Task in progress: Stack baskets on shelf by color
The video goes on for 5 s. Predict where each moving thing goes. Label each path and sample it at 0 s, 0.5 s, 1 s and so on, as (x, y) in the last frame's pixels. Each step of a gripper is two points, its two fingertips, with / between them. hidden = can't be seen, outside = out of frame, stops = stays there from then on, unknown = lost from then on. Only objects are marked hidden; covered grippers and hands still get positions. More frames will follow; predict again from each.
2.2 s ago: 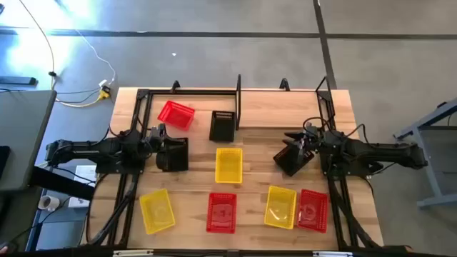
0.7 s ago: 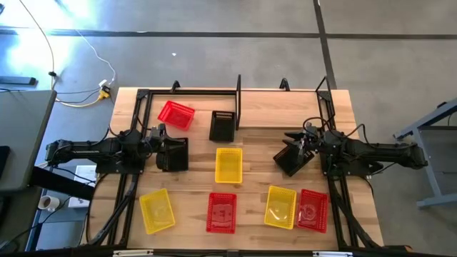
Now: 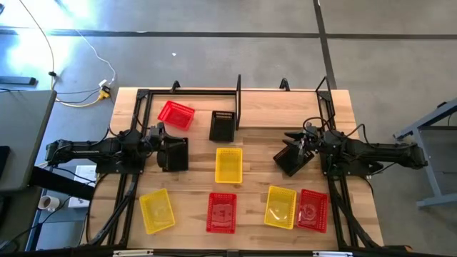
robot's left gripper: (184, 141)/(184, 144) (183, 139)/(183, 141) (183, 138)/(183, 140) (182, 132)/(182, 135) (176, 123)/(175, 127) (179, 124)/(178, 130) (181, 136)/(180, 143) (180, 155)/(180, 162) (182, 166)/(183, 173) (182, 168)/(182, 175) (180, 172)/(180, 174)

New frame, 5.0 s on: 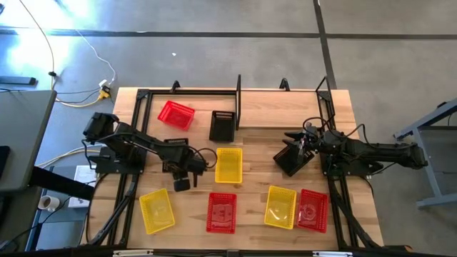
black plastic basket: (176, 155) (180, 161) (194, 160) (210, 150) (215, 131) (212, 128) (206, 135) (209, 141) (210, 144) (212, 145) (214, 147)
robot's left gripper: (180, 172)/(180, 174) (186, 178)/(186, 178) (197, 176)/(197, 176) (208, 168)/(208, 168) (209, 149)/(209, 149) (204, 148)/(204, 148) (198, 155)/(198, 155) (201, 160)/(201, 160) (202, 160)/(201, 160) (205, 162)/(204, 162) (208, 162)/(208, 163)
robot's right gripper: (282, 140)/(284, 134) (282, 140)/(284, 135) (282, 138)/(283, 137) (285, 131)/(285, 131) (282, 121)/(283, 120) (254, 132)/(257, 130) (232, 142)/(236, 141) (226, 149)/(232, 149) (227, 145)/(232, 146) (229, 141)/(235, 143) (232, 141)/(233, 141)

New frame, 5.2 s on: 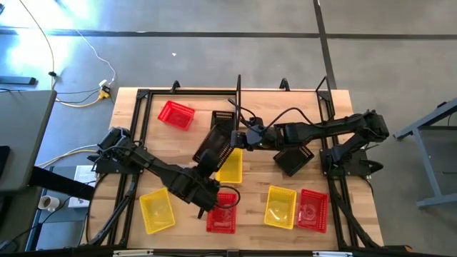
black plastic basket: (215, 147) (216, 147) (225, 151) (239, 153) (251, 127) (262, 98) (262, 93) (257, 103) (255, 106) stops
robot's left gripper: (210, 167)/(209, 168) (212, 166)/(208, 174) (215, 158)/(210, 167) (209, 151)/(206, 162) (204, 126)/(204, 137) (201, 117)/(203, 128) (199, 112)/(201, 123) (198, 107)/(200, 117) stops
robot's right gripper: (232, 140)/(233, 140) (233, 135)/(233, 135) (238, 136)/(238, 136) (249, 138)/(249, 138) (263, 109)/(263, 109) (273, 80)/(273, 80) (270, 82)/(270, 82) (265, 94)/(265, 94) (265, 98)/(265, 98) (261, 96)/(261, 96) (261, 95)/(261, 95)

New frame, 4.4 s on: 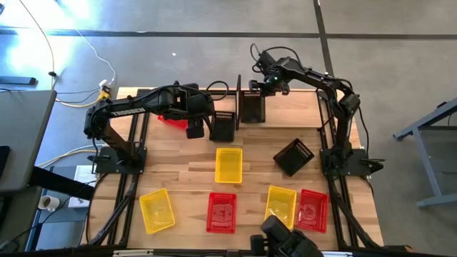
robot's left gripper: (200, 106)/(201, 117) (200, 106)/(201, 117) (200, 106)/(201, 117) (200, 106)/(201, 117) (199, 111)/(199, 122) (197, 110)/(198, 121) (197, 110)/(199, 121) (198, 115)/(200, 125) stops
robot's right gripper: (261, 96)/(261, 96) (261, 96)/(261, 96) (259, 94)/(261, 94) (268, 98)/(270, 97) (269, 115)/(271, 114) (272, 155)/(274, 153) (288, 193)/(291, 189) (289, 219)/(290, 210) (282, 232)/(282, 224) (279, 232)/(280, 224) (277, 225)/(277, 224)

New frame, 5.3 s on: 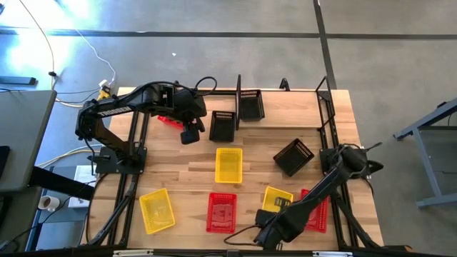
yellow plastic basket: (275, 208) (265, 189) (270, 133) (274, 121) (278, 108) (281, 100) (279, 105) stops
robot's left gripper: (198, 115)/(200, 126) (198, 115)/(200, 126) (198, 115)/(200, 126) (198, 115)/(200, 125) (198, 115)/(201, 125) (197, 115)/(201, 125) (197, 115)/(201, 125) (197, 116)/(201, 125) (197, 119)/(202, 128) (195, 139)/(202, 145) (185, 164)/(193, 170)
robot's right gripper: (274, 225)/(274, 225) (260, 205)/(260, 205) (268, 151)/(268, 151) (284, 108)/(284, 108) (286, 113)/(286, 113) (282, 115)/(282, 115) (280, 120)/(280, 120) (280, 121)/(280, 119) (284, 120)/(285, 116) (275, 132)/(276, 128) (268, 163)/(270, 159)

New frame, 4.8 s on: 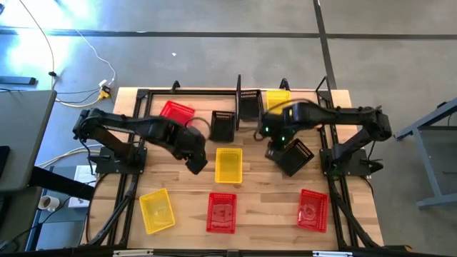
red plastic basket: (221, 213) (221, 213) (221, 213) (223, 214) (230, 219) (237, 223) (247, 203) (257, 186) (253, 177) (254, 173) (256, 171)
robot's left gripper: (189, 155)/(196, 162) (191, 177)/(199, 182) (202, 191)/(210, 195) (205, 199)/(214, 202) (213, 203)/(217, 204) (229, 209)/(229, 209) (236, 190)/(237, 190) (246, 174)/(247, 174) (242, 166)/(243, 166) (241, 160)/(241, 160) (244, 162)/(244, 162)
robot's right gripper: (271, 151)/(273, 147) (262, 173)/(264, 168) (258, 184)/(259, 179) (260, 189)/(260, 184) (261, 196)/(261, 191) (260, 211)/(258, 205) (260, 213)/(258, 207) (263, 207)/(260, 201) (260, 200)/(258, 194) (258, 198)/(257, 192) (259, 191)/(259, 190)

